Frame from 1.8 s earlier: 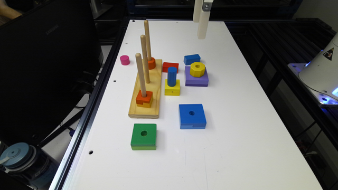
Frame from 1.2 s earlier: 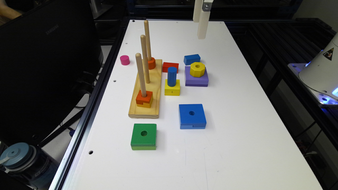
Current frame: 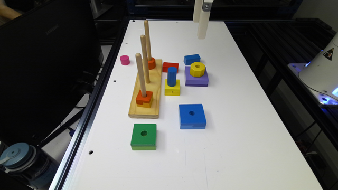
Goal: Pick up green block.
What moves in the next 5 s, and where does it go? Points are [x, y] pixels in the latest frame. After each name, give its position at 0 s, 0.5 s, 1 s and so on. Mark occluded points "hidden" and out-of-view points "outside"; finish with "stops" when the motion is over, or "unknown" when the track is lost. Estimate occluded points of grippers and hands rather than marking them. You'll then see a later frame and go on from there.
gripper: [198, 21] [198, 21] [198, 21] [197, 20] [187, 25] [182, 38] [168, 48] [163, 55] [157, 62] [146, 81] [143, 84]

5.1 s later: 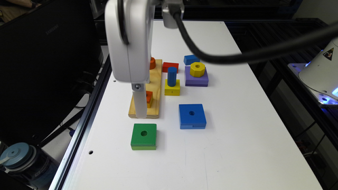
gripper: [144, 87] [144, 88] [144, 99] [144, 109] [145, 116] [145, 118] [146, 123] [145, 128] [145, 132] stops

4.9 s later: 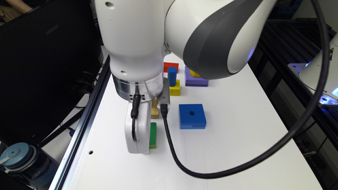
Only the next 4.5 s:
green square block: [144, 135] [144, 135] [144, 135] [142, 133] [141, 129] [139, 116] [138, 100] [135, 73] [133, 66] [133, 55]
gripper: [145, 132] [145, 132] [145, 132] [143, 130] [142, 127] [140, 113] [141, 92] [141, 68] [140, 59] [141, 49]

